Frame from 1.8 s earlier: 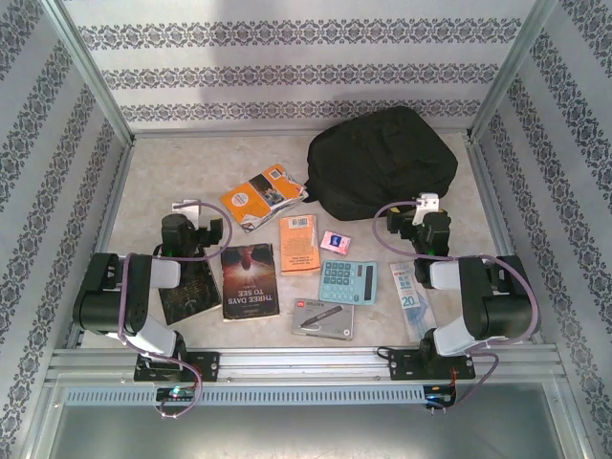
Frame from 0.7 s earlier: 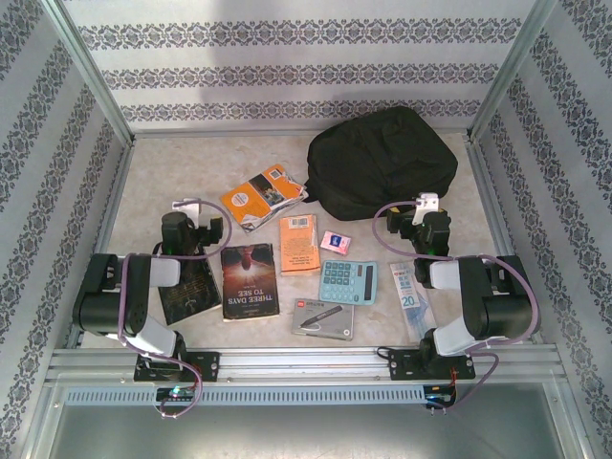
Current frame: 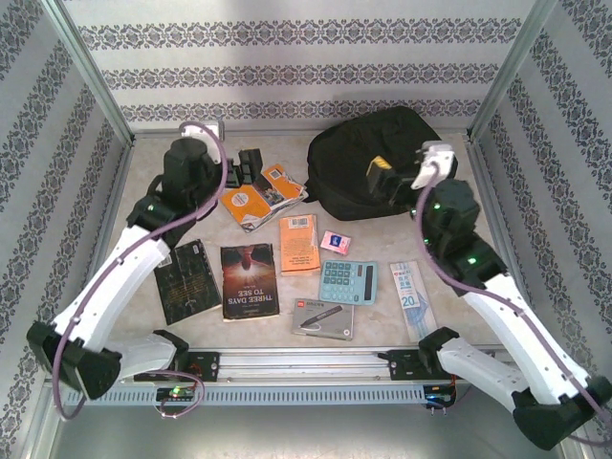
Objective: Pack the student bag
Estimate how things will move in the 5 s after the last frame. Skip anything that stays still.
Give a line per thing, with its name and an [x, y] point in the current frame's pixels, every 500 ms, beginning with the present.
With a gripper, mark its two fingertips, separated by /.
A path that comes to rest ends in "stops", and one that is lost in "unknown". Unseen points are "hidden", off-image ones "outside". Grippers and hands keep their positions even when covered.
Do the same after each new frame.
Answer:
black backpack: [380, 164] [380, 164] [380, 164] [382, 154] [362, 173] [342, 192] [340, 196] [343, 195] [343, 194] [337, 190] [336, 184]
robot's left gripper: [217, 152]/[255, 153] [283, 180]/[309, 172] [313, 179]/[321, 176] [331, 146]/[332, 146] [301, 171]/[301, 171] [278, 206]/[278, 206] [269, 203]/[278, 201] [277, 209]/[287, 207] [299, 231]/[308, 229] [304, 262]/[313, 262] [288, 213]/[299, 214]
robot's right gripper: [379, 160]/[420, 159] [403, 186]/[425, 207] [398, 204]/[412, 220] [400, 208]/[414, 223] [383, 208]/[397, 220] [358, 217]/[369, 234] [352, 229]/[362, 245] [345, 238]/[351, 248] [349, 239]/[350, 240] [343, 224]/[344, 224] [348, 206]/[348, 206]

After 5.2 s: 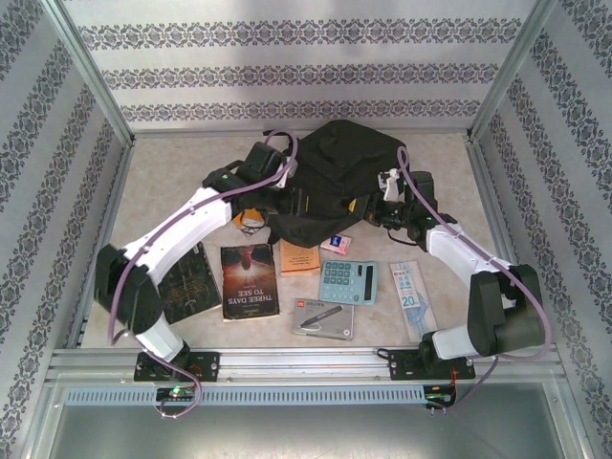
robot's left gripper: [289, 205]/[303, 206] [306, 221]/[318, 221] [309, 223]/[320, 222] [353, 189]/[365, 188] [356, 206]/[368, 207] [358, 209]/[369, 210] [359, 209]/[368, 210] [364, 210]/[364, 210] [363, 199]/[363, 199] [358, 207]/[358, 207] [356, 208]/[356, 208]
robot's right gripper: [350, 207]/[352, 208] [363, 213]/[371, 225] [370, 208]/[380, 221] [389, 217]/[395, 228] [396, 219]/[402, 229] [392, 224]/[398, 234] [390, 225]/[395, 235] [390, 223]/[395, 233] [386, 216]/[392, 229] [375, 207]/[382, 223] [372, 209]/[372, 209]

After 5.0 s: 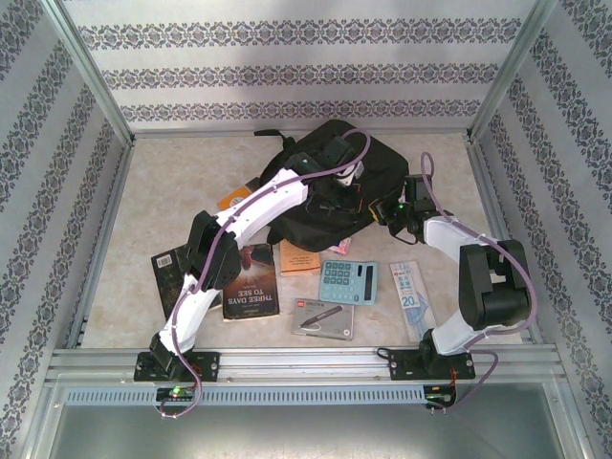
black backpack: [334, 185] [335, 183] [337, 180] [343, 176] [347, 174] [349, 174] [352, 174] [358, 174] [371, 173] [382, 173] [389, 174]
robot's left gripper: [355, 209]/[355, 209] [347, 218]/[347, 218] [337, 223]/[337, 223] [325, 211]/[325, 211] [335, 199]/[335, 199] [343, 195]/[344, 195] [344, 195]/[344, 195] [336, 207]/[336, 207] [325, 199]/[325, 199] [317, 191]/[318, 191] [341, 170]/[341, 170]
robot's right gripper: [372, 208]/[372, 209] [374, 206]/[375, 207] [377, 203]/[377, 204] [385, 197]/[386, 198] [387, 185]/[397, 200] [360, 199]/[367, 216] [364, 208]/[364, 208] [376, 214]/[377, 215] [387, 215]/[388, 215] [399, 203]/[402, 207] [397, 193]/[409, 209]

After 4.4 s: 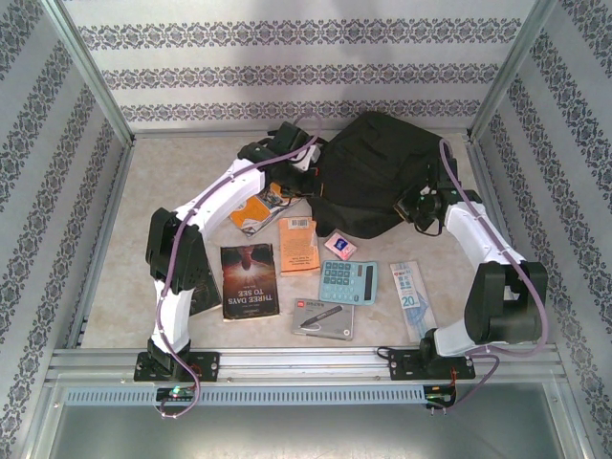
black backpack: [381, 173] [388, 174] [395, 175] [399, 176] stops
robot's left gripper: [318, 193]/[318, 193] [333, 175]/[333, 175] [374, 177]/[374, 177] [393, 199]/[393, 199] [390, 199]/[390, 199] [363, 197]/[363, 197] [346, 181]/[346, 181] [347, 171]/[347, 171] [345, 190]/[355, 189] [348, 198]/[355, 197] [341, 202]/[346, 201]
robot's right gripper: [399, 209]/[399, 210] [396, 195]/[407, 209] [404, 193]/[414, 216] [408, 211]/[414, 232] [406, 221]/[408, 224] [413, 226]/[414, 227] [418, 224]/[419, 225] [420, 212]/[427, 222] [404, 201]/[418, 214] [379, 199]/[393, 207] [365, 199]/[377, 206]

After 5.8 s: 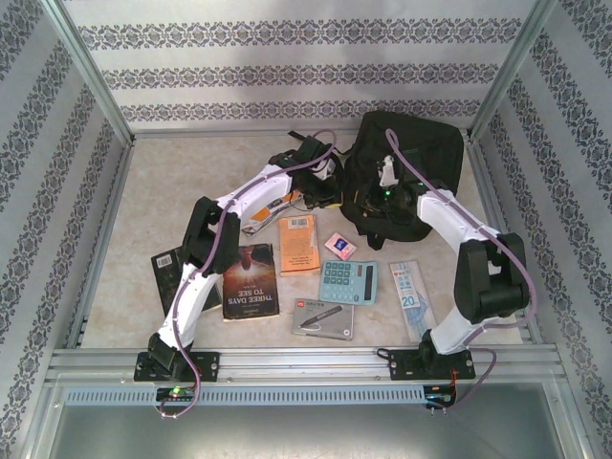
black backpack: [402, 176] [401, 175] [401, 174] [402, 172] [405, 170] [404, 172] [397, 178] [395, 180] [387, 179] stops
robot's left gripper: [338, 203]/[339, 203] [342, 162]/[356, 159] [345, 187]/[358, 185] [344, 185]/[356, 183] [345, 182]/[358, 180] [359, 174]/[371, 173] [367, 181]/[378, 180] [364, 209]/[374, 209] [367, 224]/[377, 223] [369, 227]/[379, 227] [363, 225]/[376, 227]
robot's right gripper: [357, 200]/[361, 202] [377, 202]/[380, 205] [367, 217]/[380, 235] [374, 214]/[380, 227] [397, 198]/[398, 198] [395, 204]/[396, 205] [389, 207]/[390, 207] [392, 218]/[393, 219] [395, 221]/[396, 221] [394, 218]/[395, 218] [391, 218]/[392, 218]

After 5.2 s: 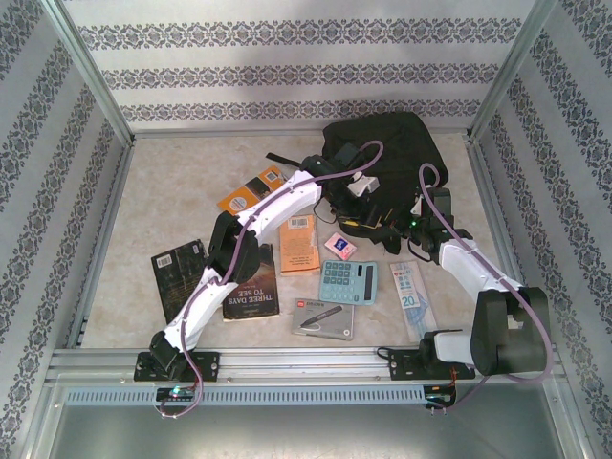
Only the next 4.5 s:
robot's left gripper: [360, 224]/[373, 226] [361, 227]/[373, 229] [365, 232]/[370, 232] [358, 224]/[370, 229] [364, 226]/[364, 226] [364, 217]/[364, 217] [370, 206]/[370, 206] [372, 206]/[372, 206] [357, 204]/[357, 204] [354, 197]/[354, 198]
robot's right gripper: [390, 217]/[391, 217] [389, 217]/[390, 217] [389, 215]/[390, 216] [388, 215]/[389, 215] [386, 213]/[387, 214] [388, 213]/[389, 213] [386, 205]/[391, 218] [392, 212]/[392, 212] stops

